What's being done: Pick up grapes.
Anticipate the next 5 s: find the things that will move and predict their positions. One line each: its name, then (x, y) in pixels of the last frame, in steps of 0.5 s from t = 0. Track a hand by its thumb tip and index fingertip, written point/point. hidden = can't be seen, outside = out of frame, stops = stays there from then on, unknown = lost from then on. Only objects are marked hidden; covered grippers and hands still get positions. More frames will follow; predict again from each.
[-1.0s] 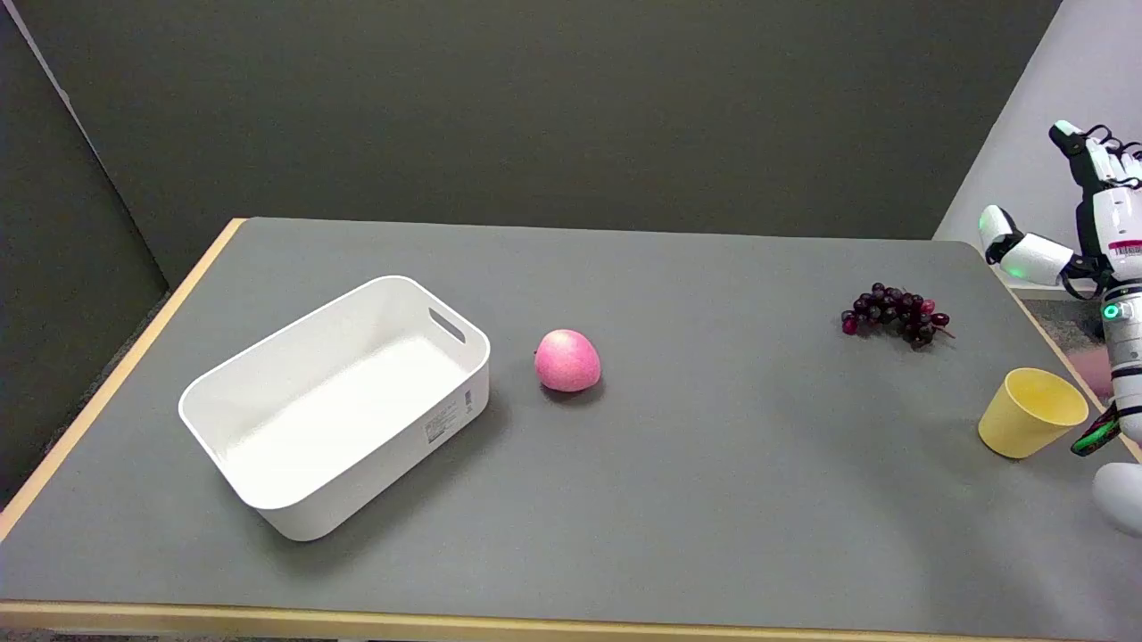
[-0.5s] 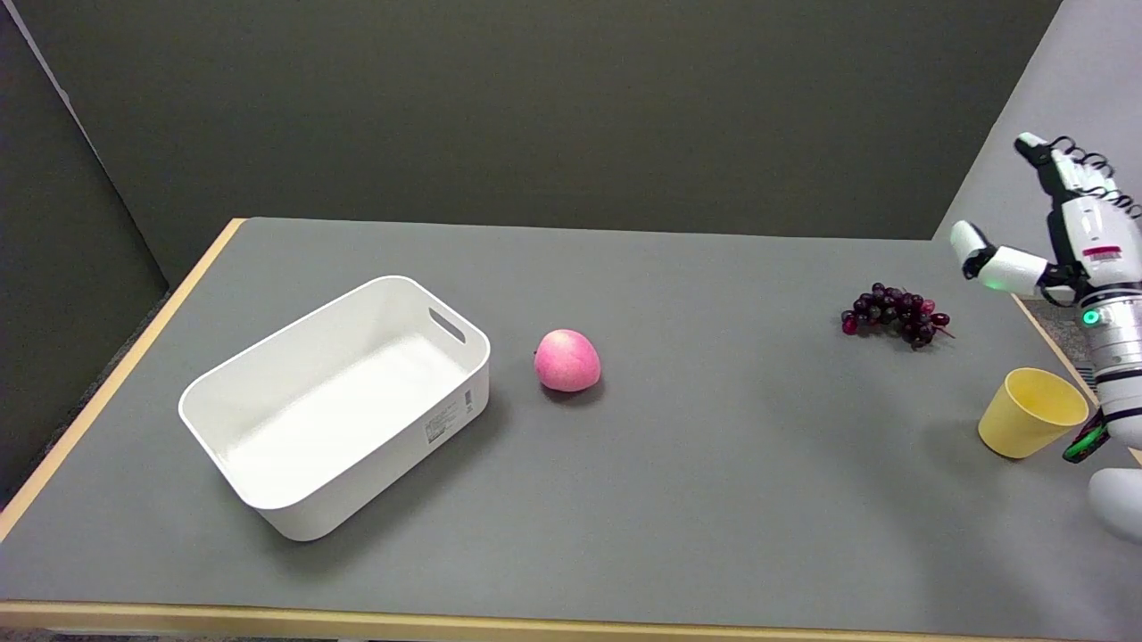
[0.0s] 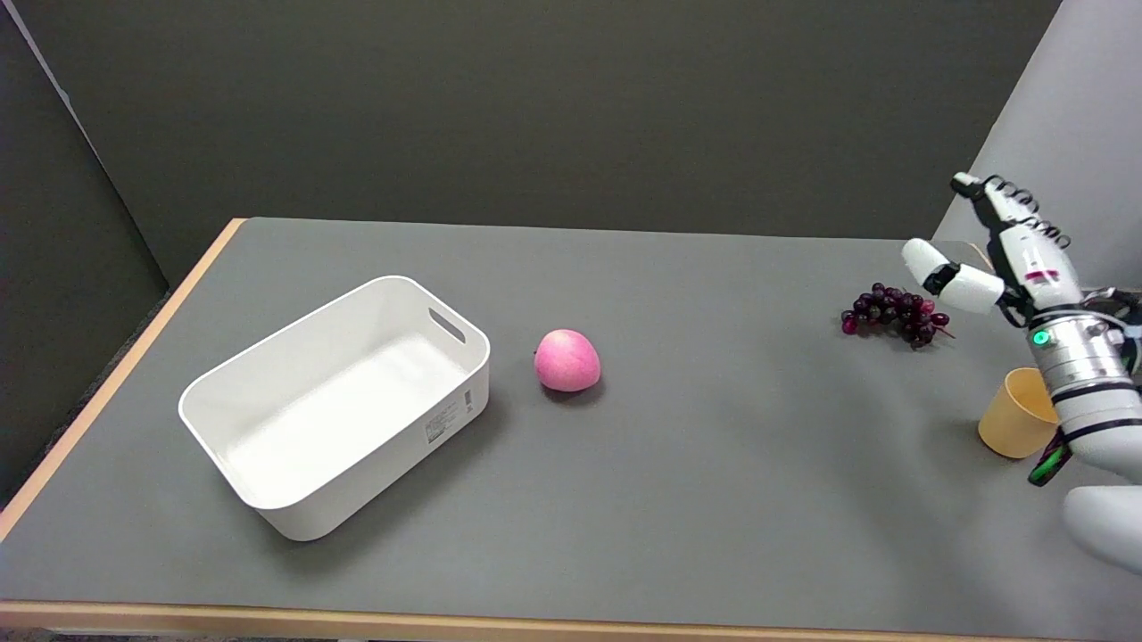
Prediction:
dark purple grape bunch: (896, 314) (896, 314) (895, 314) (893, 316) (888, 323) (887, 342) stops
yellow plastic cup: (1031, 412) (1031, 412) (1025, 406) (1010, 382) (1017, 386) (1023, 389) (1035, 396) (1041, 401) stops
white five-fingered robot hand: (912, 244)/(955, 178) (878, 289)/(928, 235) (850, 305)/(896, 258) (833, 312)/(869, 281) (830, 306)/(861, 289) (816, 263)/(848, 242) (790, 200)/(819, 173) (819, 235)/(848, 174) (844, 275)/(873, 202) (863, 316)/(892, 248) (869, 353)/(897, 291)

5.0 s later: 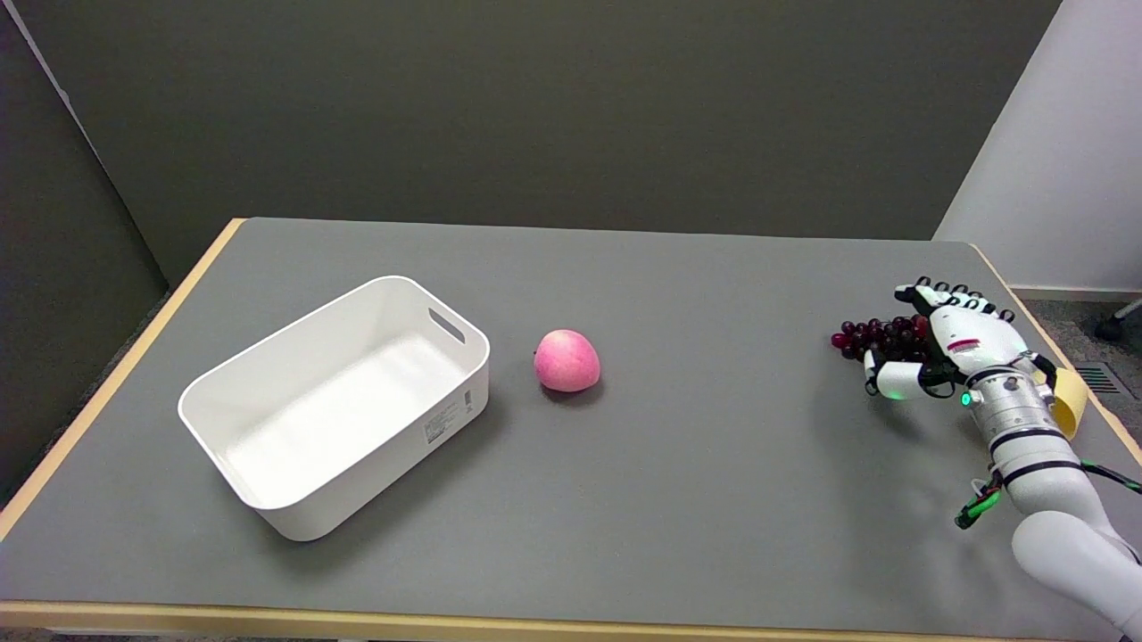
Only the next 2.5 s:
dark purple grape bunch: (890, 342) (894, 350) (896, 355) (890, 352) (879, 337) (863, 315)
white five-fingered robot hand: (869, 353)/(897, 291) (867, 348)/(889, 310) (863, 343)/(877, 322) (855, 340)/(866, 318) (840, 320)/(849, 299) (828, 299)/(834, 274)

